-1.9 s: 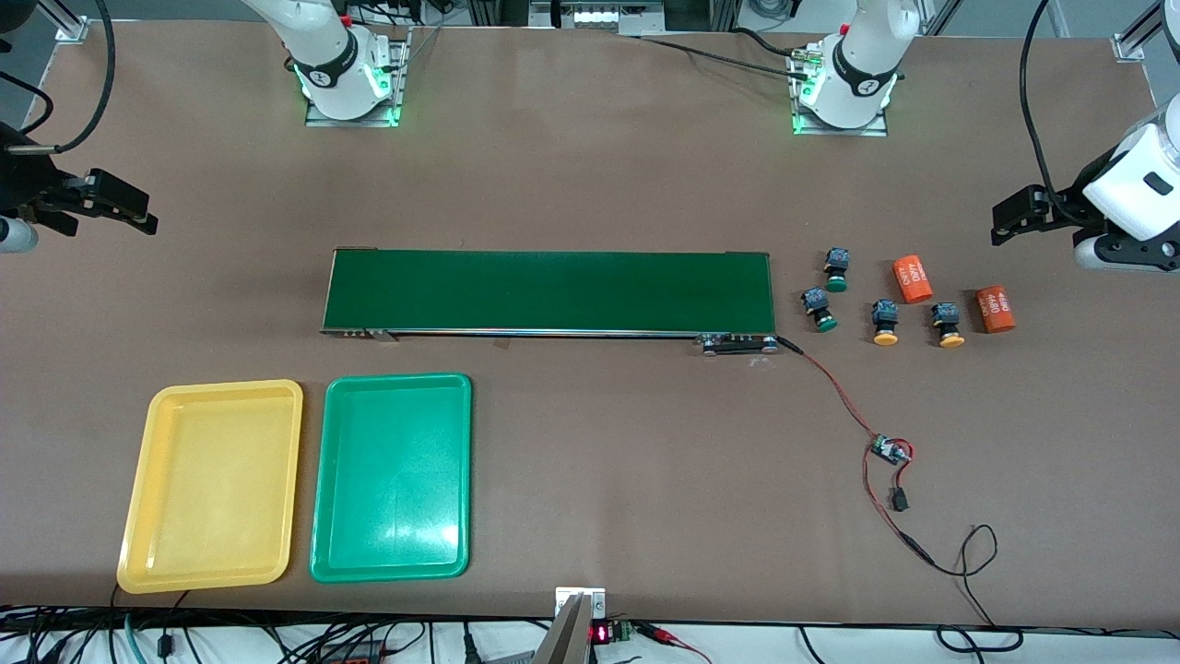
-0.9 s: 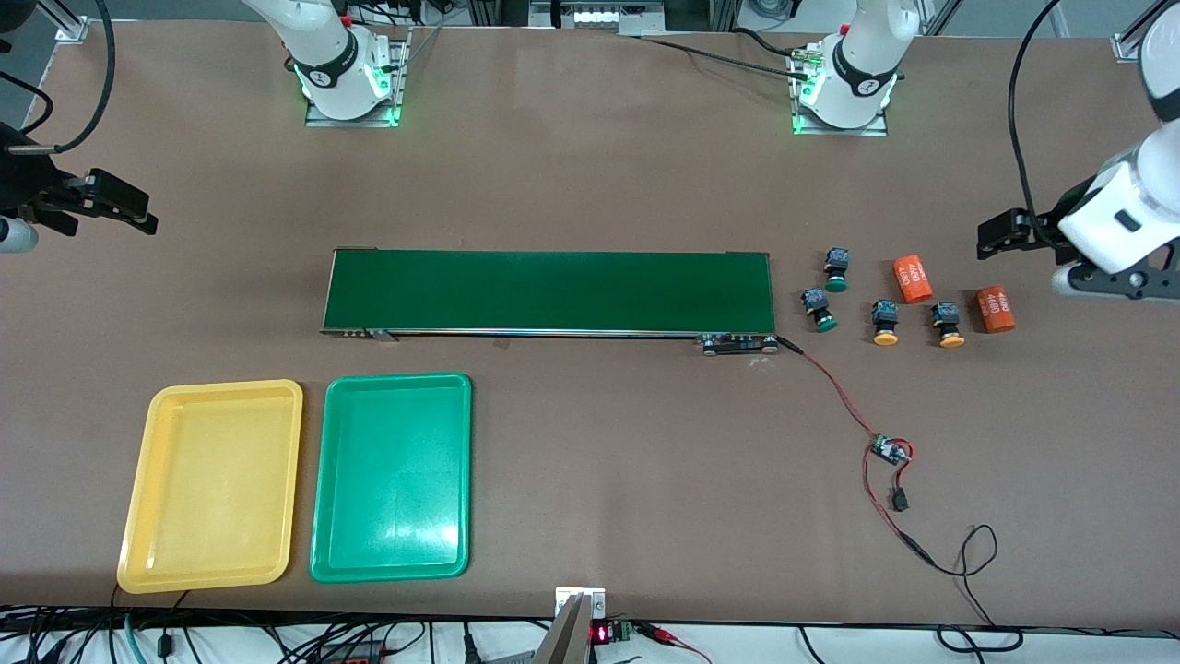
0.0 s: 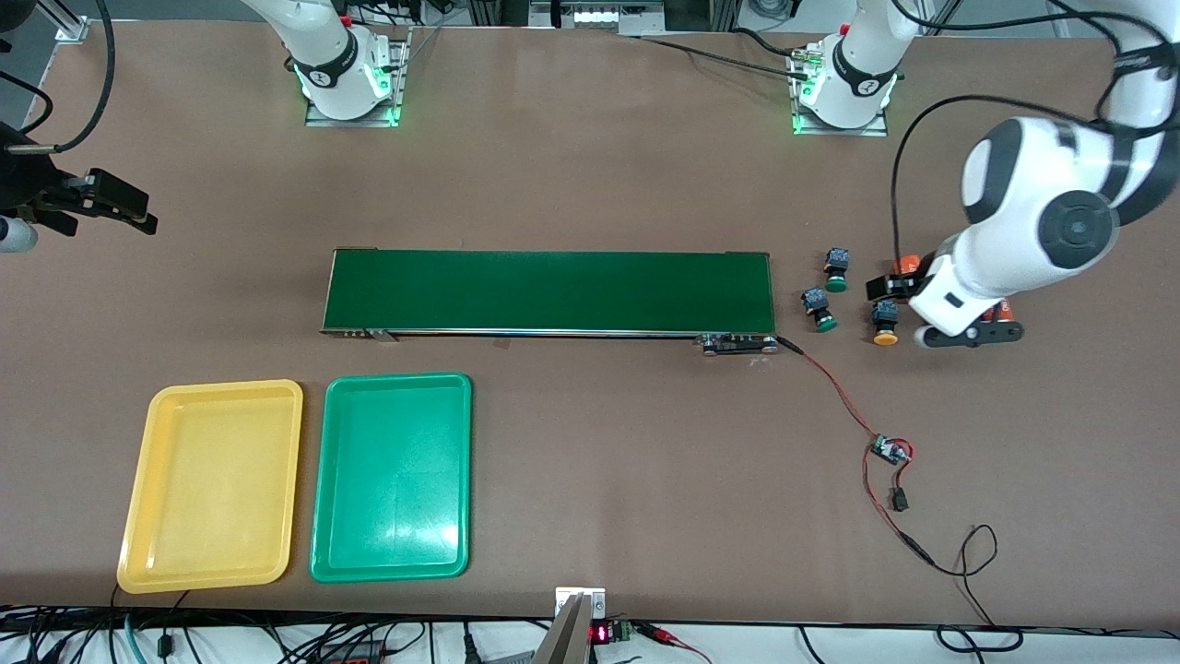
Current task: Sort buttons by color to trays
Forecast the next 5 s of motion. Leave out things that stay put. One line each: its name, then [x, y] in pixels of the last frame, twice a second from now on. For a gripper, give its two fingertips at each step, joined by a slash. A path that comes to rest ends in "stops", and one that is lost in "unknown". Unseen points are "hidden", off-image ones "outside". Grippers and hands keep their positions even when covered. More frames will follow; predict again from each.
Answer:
green push button: [819, 308] [819, 308] [819, 308] [819, 308] hidden hidden hidden [715, 290] [705, 290] [694, 290] [683, 290]
robot's left gripper: [876, 295]/[932, 290] [814, 309]/[860, 304] [794, 314]/[836, 311] [803, 308]/[823, 307] [791, 299]/[813, 299] [721, 281]/[743, 283] [704, 290]/[746, 292] [759, 275]/[811, 270] [826, 266]/[877, 268] [814, 252]/[862, 260] [818, 259]/[858, 265]

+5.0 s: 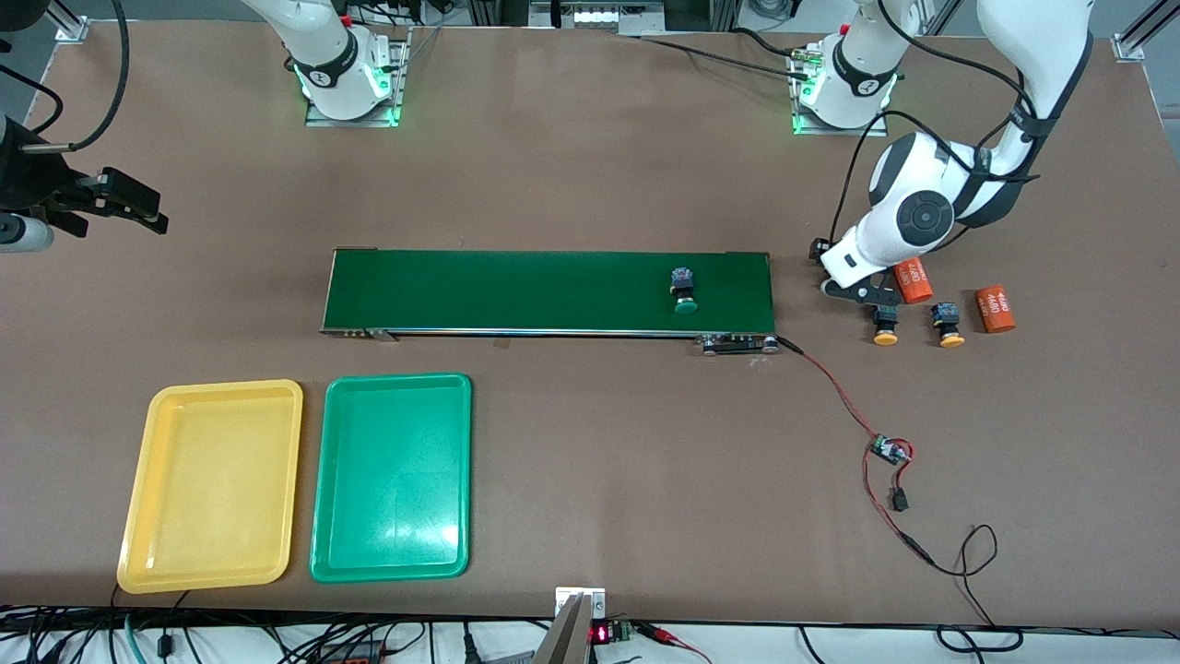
green push button: [682, 290] [673, 290] [661, 290] [651, 290] [640, 290] [629, 290] [616, 290] [604, 290] [593, 290] [581, 290] [570, 290]
green push button: hidden hidden hidden hidden hidden [720, 295] [709, 297] [698, 297] [686, 297] [675, 297] [662, 297]
robot's left gripper: [819, 259]/[856, 265] [824, 261]/[843, 264] [824, 268]/[847, 273] [728, 271]/[749, 274] [718, 279]/[739, 281] [724, 292]/[775, 293] [864, 320]/[922, 320] [879, 307]/[927, 313] [862, 305]/[903, 312] [877, 305]/[896, 308] [848, 298]/[871, 302]

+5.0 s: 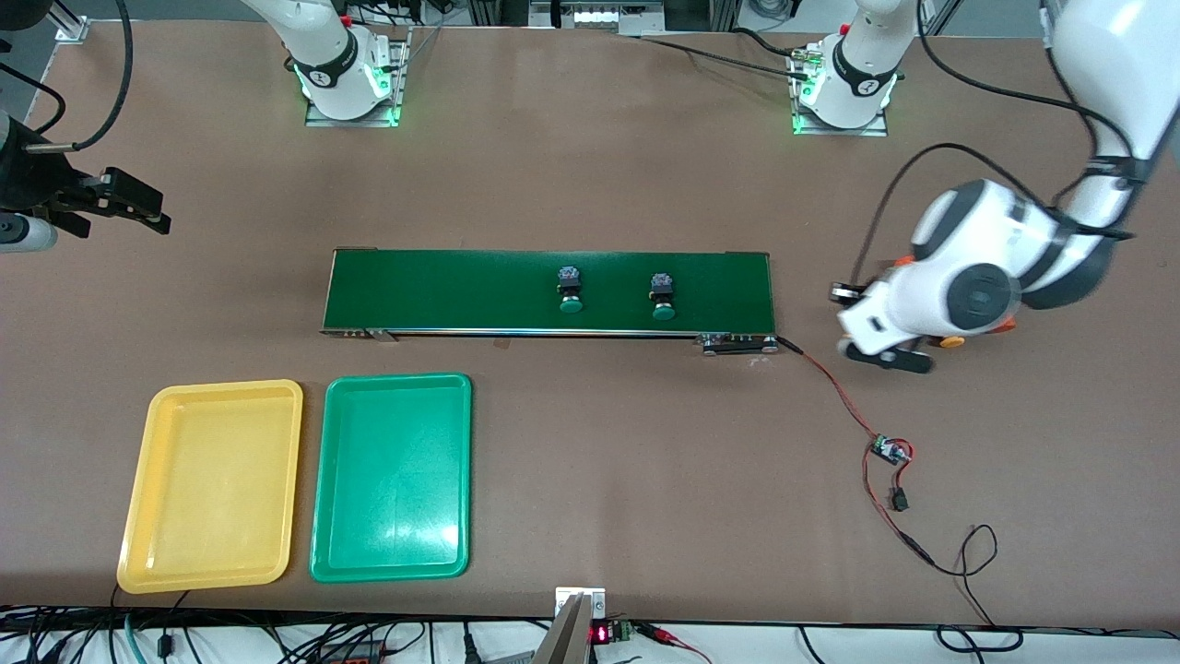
green push button: [570, 290] [558, 289] [546, 288] [536, 288] [525, 288] [513, 288] [502, 288] [492, 288] [483, 288] hidden hidden
green push button: [662, 297] [650, 296] [639, 295] [628, 295] [617, 295] [605, 295] [595, 295] [584, 295] [572, 295] [561, 295] [550, 295]
yellow push button: hidden hidden hidden [712, 299] [704, 299] [693, 299] [682, 299] [670, 299] [658, 299] [647, 299] [636, 299]
robot's left gripper: [843, 297]/[866, 302] [731, 276]/[752, 279] [714, 281]/[740, 285] [798, 299]/[855, 298] [897, 300]/[952, 295] [932, 311]/[987, 305] [926, 319]/[971, 316] [932, 320]/[953, 319] [941, 322]/[965, 323] [828, 305]/[851, 311] [732, 291]/[754, 296]
robot's right gripper: [90, 231]/[164, 228] [91, 231]/[164, 228] [91, 232]/[165, 229] [93, 232]/[167, 229] [94, 243]/[168, 239] [153, 287]/[222, 282] [261, 303]/[324, 290] [371, 303]/[428, 296] [428, 277]/[480, 277] [433, 272]/[482, 273] [440, 274]/[476, 275]

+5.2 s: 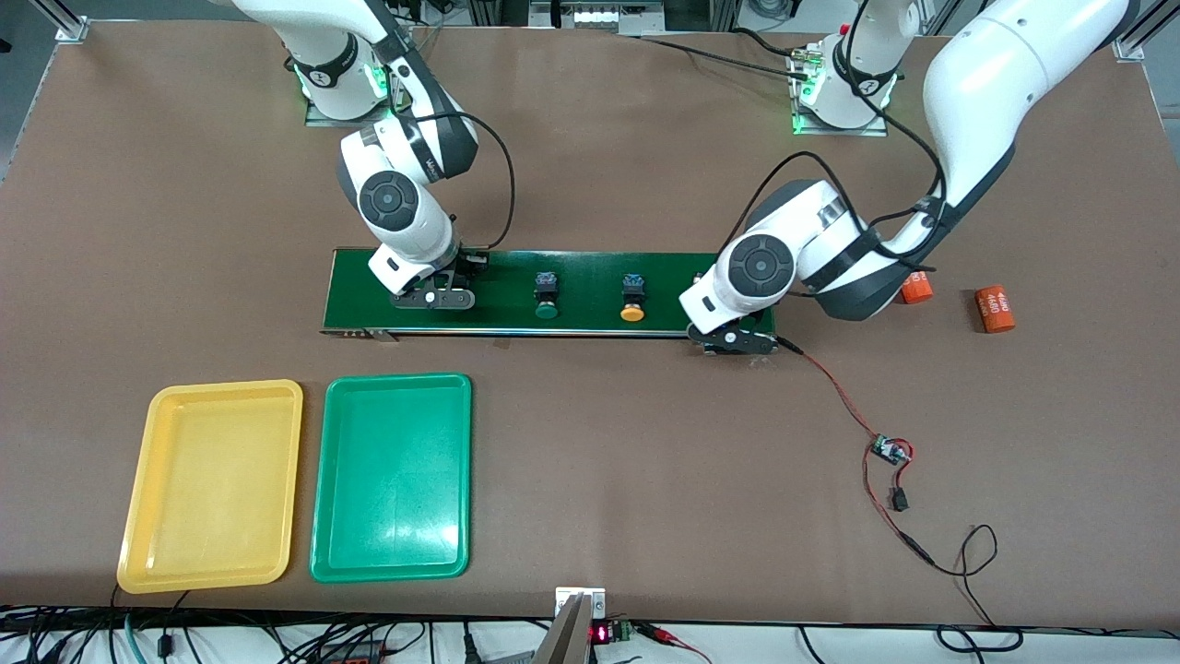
green push button: hidden [424, 325] [373, 391] [367, 428] [367, 444] stops
green push button: [546, 295] [535, 295] [523, 295] [512, 295] [500, 295] [490, 295] [479, 295] [467, 295] [455, 295] [440, 322] [423, 359]
yellow push button: [632, 299] [622, 297] [610, 297] [599, 297] [588, 297] [577, 297] [565, 297] [554, 297] [542, 297] [530, 297] [519, 297]
yellow push button: hidden hidden [707, 301] [696, 301] [684, 301] [674, 301] [663, 301] [652, 301] [640, 301] [628, 301] [617, 301]
robot's left gripper: [720, 290]/[742, 294] [705, 288]/[739, 294] [772, 315]/[830, 319] [836, 312]/[898, 322] [909, 311]/[966, 318] [905, 282]/[957, 284] [892, 278]/[939, 278] [904, 283]/[929, 282] [873, 292]/[900, 296] [817, 290]/[840, 307] [744, 271]/[756, 295]
robot's right gripper: [446, 275]/[469, 276] [424, 308]/[445, 310] [366, 381]/[389, 381] [352, 421]/[375, 418] [345, 434]/[377, 429] [343, 391]/[397, 390] [392, 310]/[445, 310] [433, 274]/[484, 276] [433, 272]/[480, 274] [436, 283]/[457, 285] [427, 326]/[450, 327]

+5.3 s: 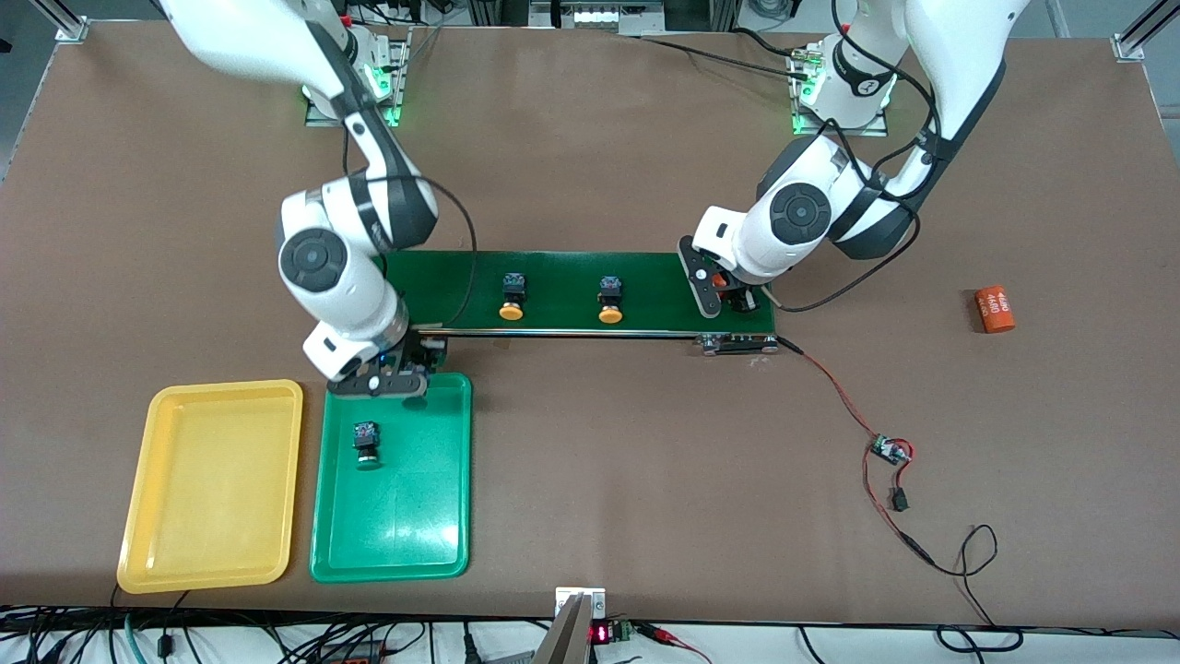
green push button: [413, 382] [413, 413] [413, 438] stops
yellow push button: [513, 297] [501, 297] [490, 297] [478, 297] [466, 297] hidden hidden hidden hidden [289, 376] [272, 400]
yellow push button: [610, 301] [599, 300] [587, 299] [575, 299] [564, 299] [553, 299] [541, 299] [529, 299] [519, 299] [509, 299] [497, 299]
orange cylinder: [714, 277] [700, 277] [688, 277] [679, 279] [670, 281] [660, 283] [649, 284] [638, 284] [627, 284] [616, 284] [605, 284]
orange cylinder: [996, 308] [996, 308] [996, 308] [996, 308] [996, 308] [992, 309] [963, 308] [899, 301] [817, 292] [736, 282] [713, 279]
robot's left gripper: [715, 271]/[725, 296] [720, 268]/[740, 314] [828, 295]/[871, 327] [930, 303]/[981, 316] [973, 313]/[1024, 317] [966, 306]/[998, 308] [961, 304]/[987, 308] [874, 297]/[897, 309] [769, 272]/[787, 292] [726, 266]/[741, 287] [714, 261]/[736, 293]
robot's right gripper: [407, 368]/[430, 368] [402, 409]/[424, 407] [399, 428]/[424, 426] [383, 403]/[435, 400] [388, 333]/[441, 334] [420, 281]/[470, 288] [420, 277]/[467, 286] [425, 283]/[455, 289] [399, 307]/[420, 311] [303, 358]/[327, 361] [260, 404]/[283, 404]

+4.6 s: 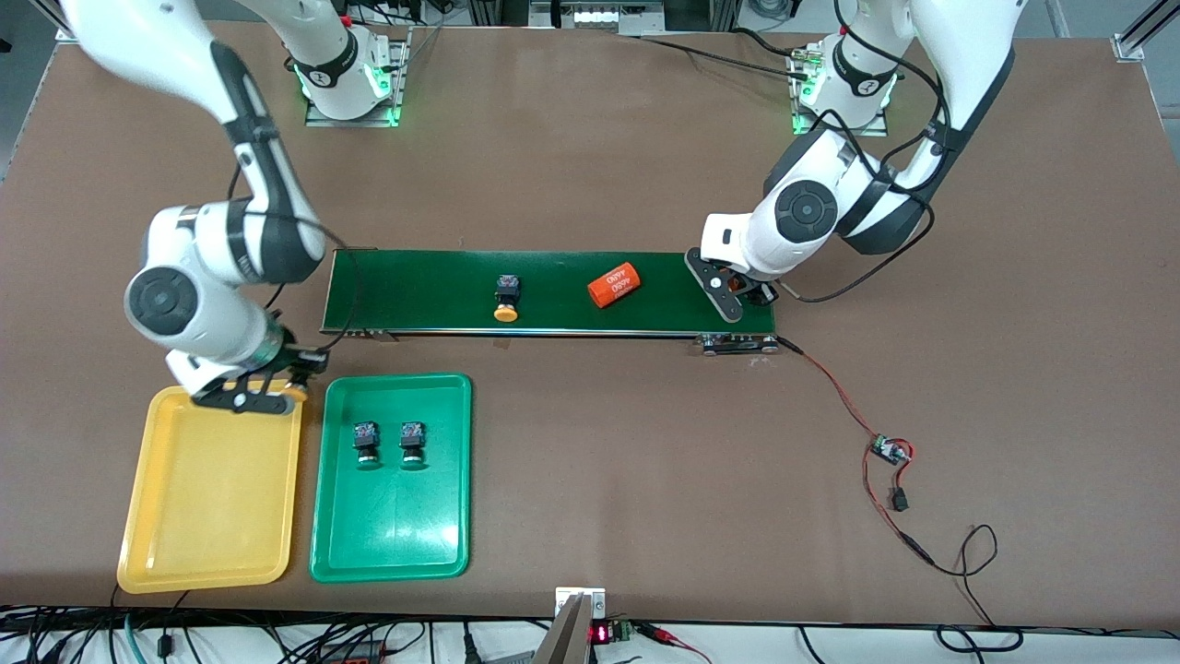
yellow push button: [289, 376] [269, 404] [252, 430] [251, 443] stops
yellow push button: [507, 299] [496, 299] [484, 299] [474, 299] [463, 299] [452, 299] [442, 299] hidden hidden hidden hidden
orange cylinder: [614, 284] [604, 284] [593, 284] [582, 284] [572, 284] [561, 284] [548, 284] [538, 284] [527, 284] [517, 284] [507, 284]
orange cylinder: [723, 280] [711, 279] [700, 278] [692, 280] [684, 284] [673, 284] [661, 284] [650, 284] [640, 284] [631, 284] [621, 284]
robot's left gripper: [723, 268]/[738, 289] [714, 260]/[738, 296] [775, 281]/[814, 321] [898, 289]/[962, 306] [966, 248]/[1037, 248] [981, 252]/[1055, 251] [987, 254]/[1061, 253] [984, 254]/[1058, 253] [977, 252]/[1051, 252] stops
robot's right gripper: [292, 366]/[315, 368] [254, 411]/[278, 410] [243, 428]/[266, 425] [229, 434]/[263, 429] [219, 406]/[273, 398] [311, 355]/[366, 350] [380, 316]/[431, 311] [394, 296]/[445, 293] [395, 291]/[444, 289] [410, 289]/[431, 289] [376, 321]/[398, 321]

